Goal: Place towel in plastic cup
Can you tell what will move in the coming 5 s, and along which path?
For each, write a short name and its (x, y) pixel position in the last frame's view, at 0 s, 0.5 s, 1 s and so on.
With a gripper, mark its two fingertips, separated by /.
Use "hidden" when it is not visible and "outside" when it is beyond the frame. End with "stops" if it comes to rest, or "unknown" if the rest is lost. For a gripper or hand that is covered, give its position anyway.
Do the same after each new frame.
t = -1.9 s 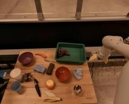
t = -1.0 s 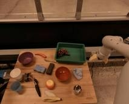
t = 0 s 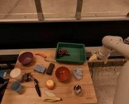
crumpled light blue towel: (78, 73) (78, 73) (78, 73) (78, 73) (78, 73) (78, 73) (78, 73) (78, 73) (78, 73) (78, 73) (80, 71)
robot's right gripper: (90, 62)/(103, 62) (90, 62)/(102, 62) (82, 65)/(94, 63) (80, 69)/(91, 67) (78, 71)/(89, 69) (77, 72)/(88, 69) (74, 74)/(85, 70) (73, 76)/(84, 72) (73, 77)/(83, 73) (76, 76)/(80, 75) (78, 74)/(79, 74)

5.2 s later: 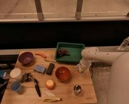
crumpled light blue towel: (81, 70) (81, 61) (72, 58) (61, 58) (60, 58) (53, 59) (38, 65) (28, 71) (25, 72) (18, 76) (11, 82)
robot's right gripper: (80, 72)/(81, 72) (83, 62)/(84, 62) (73, 59)/(74, 58) (62, 60)/(63, 60) (62, 60)/(63, 60) (54, 61)/(55, 61) (39, 69)/(39, 68) (31, 73)/(32, 72) (31, 74)/(31, 73) (21, 77)/(22, 76) (15, 84)/(15, 83)

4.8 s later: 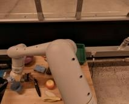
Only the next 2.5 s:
crumpled light blue towel: (13, 80) (9, 85) (10, 86) (12, 86) (13, 86) (14, 87)
robot's right gripper: (18, 81)/(18, 80) (13, 86)/(13, 85) (14, 89)/(14, 85) (15, 92)/(17, 81) (15, 92)/(17, 81) (16, 86)/(18, 74)

